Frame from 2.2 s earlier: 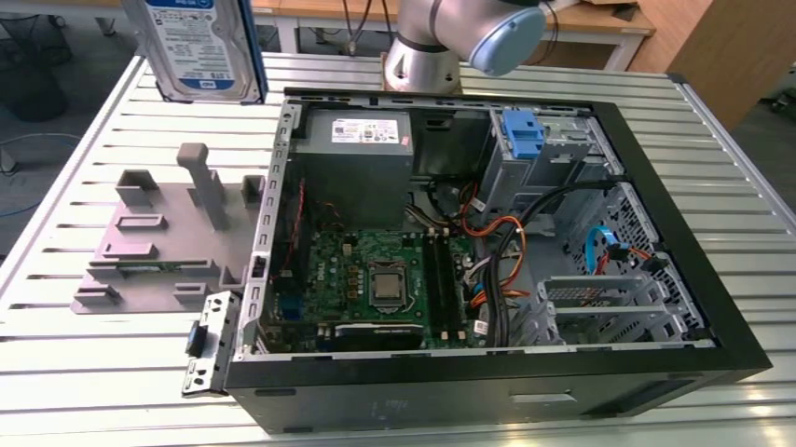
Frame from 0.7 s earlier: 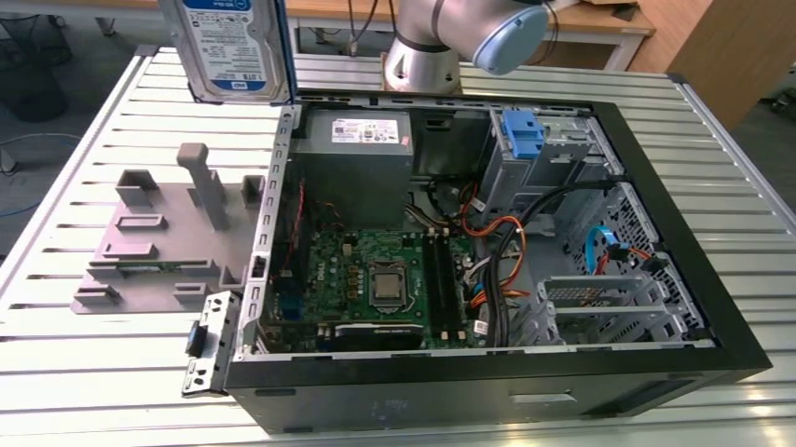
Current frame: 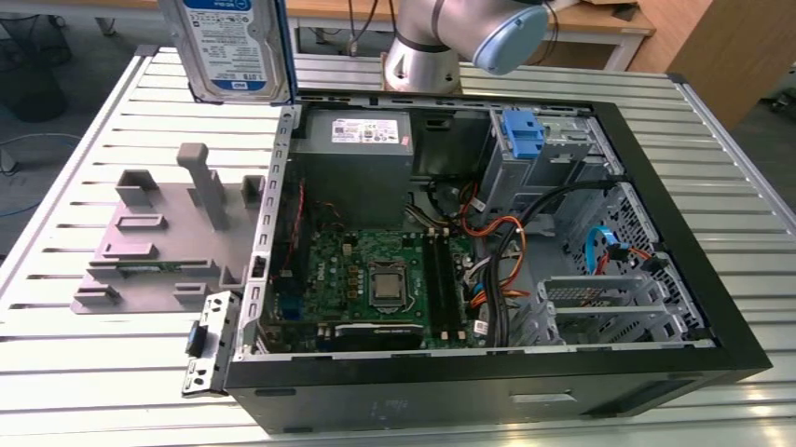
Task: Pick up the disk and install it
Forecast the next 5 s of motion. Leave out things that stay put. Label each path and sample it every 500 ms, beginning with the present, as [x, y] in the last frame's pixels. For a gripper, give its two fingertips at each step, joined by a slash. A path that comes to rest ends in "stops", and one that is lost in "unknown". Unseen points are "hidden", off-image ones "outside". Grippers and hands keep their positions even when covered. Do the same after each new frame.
hard disk in blue caddy: [229, 41] [231, 41] [235, 41] [242, 41] [249, 41] [255, 41] [264, 41] [273, 41] [281, 41] [289, 41] [295, 42]

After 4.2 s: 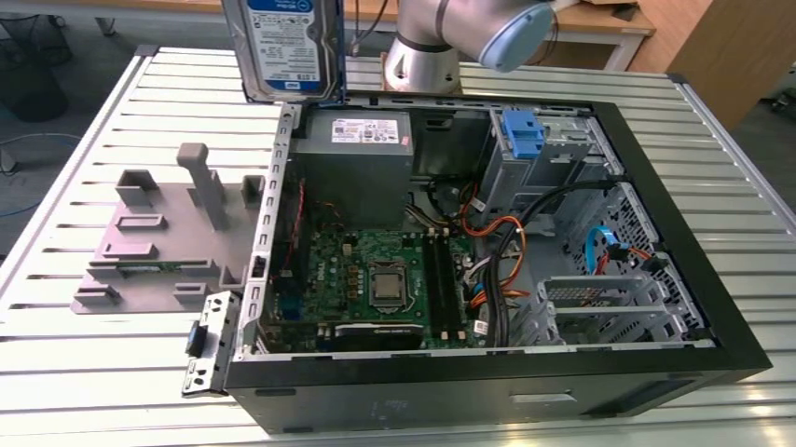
hard disk in blue caddy: [285, 41] [291, 41] [297, 42] [303, 42] [311, 42] [318, 42] [323, 42] [325, 42] [330, 42] [337, 42] [345, 43]

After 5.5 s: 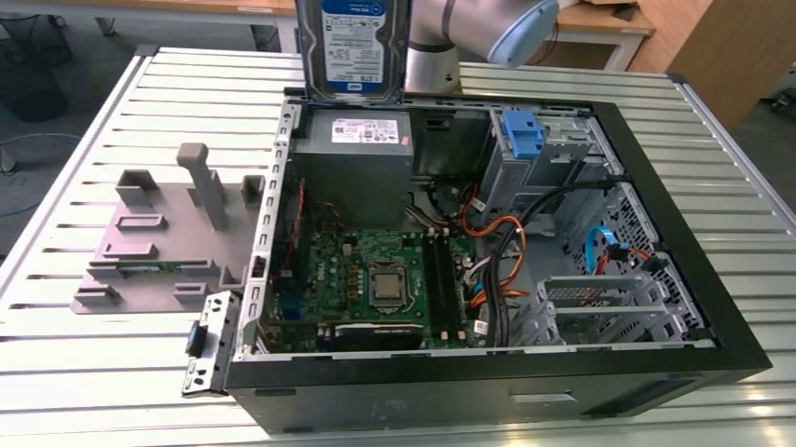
hard disk in blue caddy: [353, 43] [368, 44] [387, 45] [400, 45] [411, 46] [412, 47] [413, 48] [414, 49] [417, 54] [420, 59] [423, 66]
robot gripper: outside outside outside outside outside outside outside [422, 4]/[420, 0] [424, 8]/[422, 1] [427, 14]/[425, 2] [432, 22]/[429, 9]

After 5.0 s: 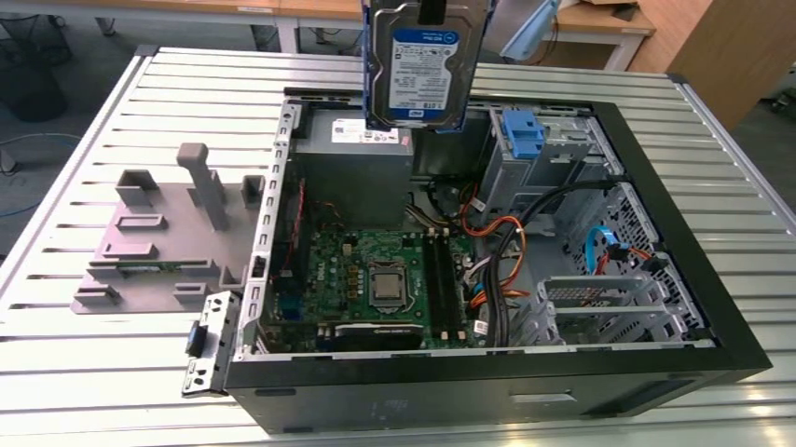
hard disk in blue caddy: [423, 66] [426, 70] [429, 73] [432, 77] [435, 82] [439, 88] [441, 95] [444, 101] stops
robot gripper: [432, 22]/[429, 9] [434, 28]/[431, 14] [436, 31]/[434, 18] [440, 39]/[437, 24] [444, 46]/[442, 31] [448, 53]/[445, 37] [451, 61]/[448, 45] [454, 68]/[451, 51] stops

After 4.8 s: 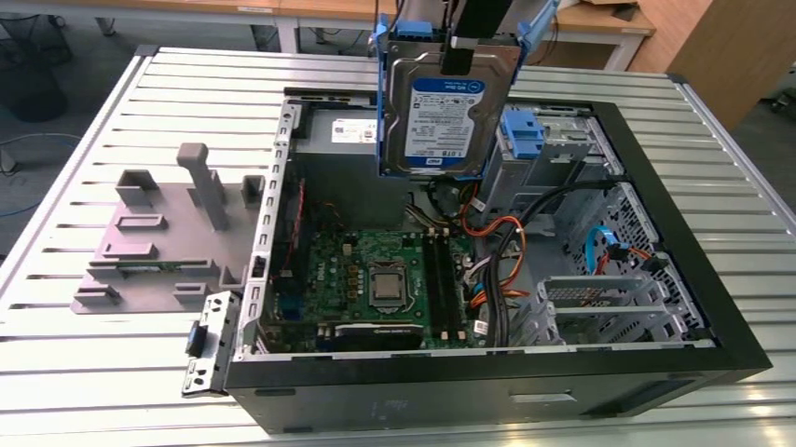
hard disk in blue caddy: [445, 106] [445, 106] [445, 107] [445, 107] [447, 111] [449, 117] [451, 124] [453, 131] [455, 138] [456, 145] [458, 152]
robot gripper: [456, 72]/[453, 56] [456, 73]/[453, 57] [456, 74]/[453, 57] [456, 75]/[453, 58] [457, 79]/[453, 62] [458, 85]/[455, 68] [460, 93]/[456, 76] [462, 100]/[458, 83] [464, 108]/[460, 90] [465, 115]/[461, 97] [467, 124]/[463, 105]

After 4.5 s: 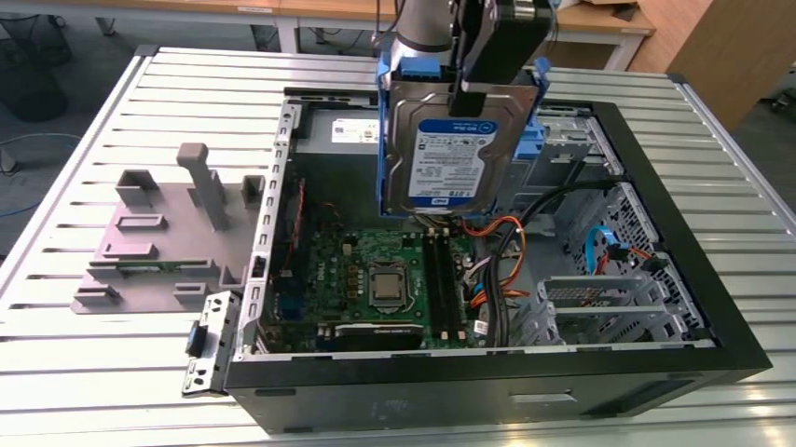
hard disk in blue caddy: [456, 145] [458, 152] [460, 160] [461, 167] [463, 174] stops
robot gripper: [465, 115]/[461, 97] [467, 124]/[463, 105] [469, 132]/[465, 112] [471, 141]/[466, 120] [473, 149]/[468, 128] stops

